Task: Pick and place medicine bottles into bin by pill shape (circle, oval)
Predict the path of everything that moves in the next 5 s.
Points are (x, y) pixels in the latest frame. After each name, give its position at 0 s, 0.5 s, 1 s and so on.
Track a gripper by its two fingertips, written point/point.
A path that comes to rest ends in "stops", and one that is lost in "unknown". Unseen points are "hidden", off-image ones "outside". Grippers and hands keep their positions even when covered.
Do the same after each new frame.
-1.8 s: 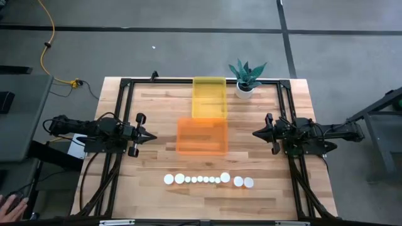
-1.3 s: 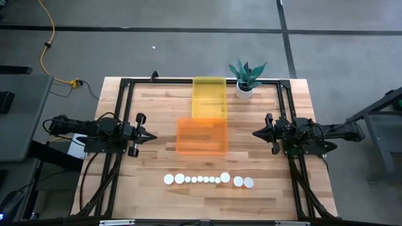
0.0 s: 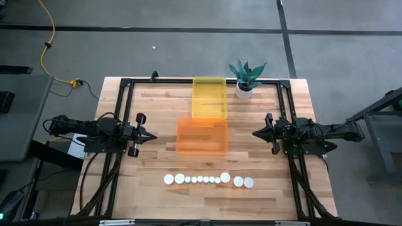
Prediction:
robot's right gripper: (252, 134)/(252, 134) (252, 134)/(252, 134) (252, 134)/(252, 134) (252, 132)/(252, 132) (256, 130)/(256, 129) (243, 153)/(241, 142) (249, 177)/(250, 164) (251, 185)/(252, 173) (249, 188)/(250, 176) (249, 189)/(250, 177) (247, 186)/(248, 174)

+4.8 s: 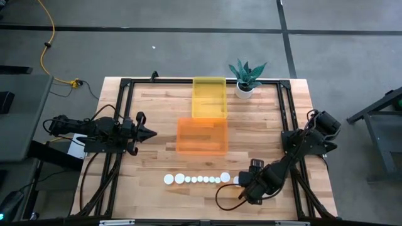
robot's right gripper: (249, 188)/(250, 176) (248, 186)/(249, 174) (248, 186)/(249, 174) (247, 185)/(249, 174) (246, 184)/(249, 175) (247, 182)/(249, 174) (251, 171)/(252, 162) (223, 143)/(224, 134) (222, 135)/(223, 128) stops

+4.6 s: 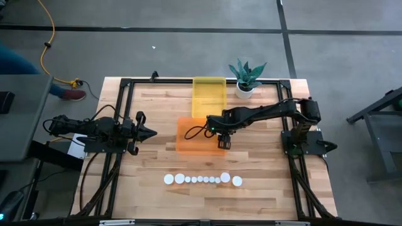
robot's right gripper: (221, 137)/(222, 129) (221, 137)/(222, 129) (220, 137)/(222, 129) (219, 138)/(221, 128) (219, 138)/(221, 128) (219, 138)/(221, 128) (219, 138)/(221, 128) (220, 138)/(222, 129) (223, 137)/(224, 127) (226, 145)/(226, 134) (239, 147)/(240, 136)

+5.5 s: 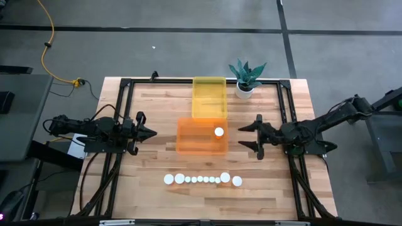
robot's left gripper: (157, 133)/(157, 134) (156, 129)/(156, 130) (157, 127)/(156, 130) (160, 122)/(159, 131) (167, 123)/(166, 133) (172, 127)/(172, 137) stops
robot's right gripper: (238, 141)/(238, 130) (236, 142)/(236, 131) (236, 141)/(236, 130) (236, 141)/(236, 130) (236, 141)/(236, 130) (236, 141)/(236, 130) (236, 141)/(236, 130) (236, 141)/(236, 130) (231, 165)/(230, 153) (236, 187)/(237, 175) (237, 186)/(238, 174)

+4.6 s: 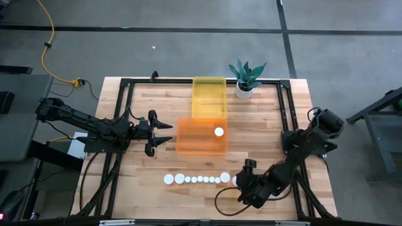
robot's right gripper: (236, 187)/(237, 175) (237, 186)/(238, 174) (236, 184)/(238, 173) (237, 184)/(238, 173) (234, 182)/(235, 171) (235, 181)/(236, 173) (232, 170)/(233, 161) (218, 144)/(220, 136) (220, 145)/(222, 138) (220, 147)/(223, 140) (219, 149)/(223, 138)

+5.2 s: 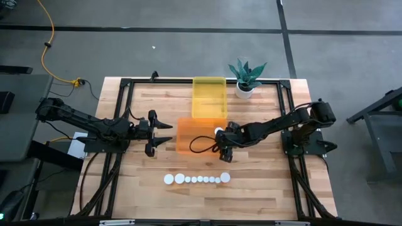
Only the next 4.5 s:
robot's right gripper: (220, 148)/(223, 137) (223, 144)/(225, 132) (223, 164)/(222, 151) (216, 155)/(216, 140) (213, 153)/(213, 139) (213, 147)/(215, 133) (215, 154)/(215, 140) (229, 145)/(230, 132) (234, 144)/(234, 131) (234, 144)/(234, 131)

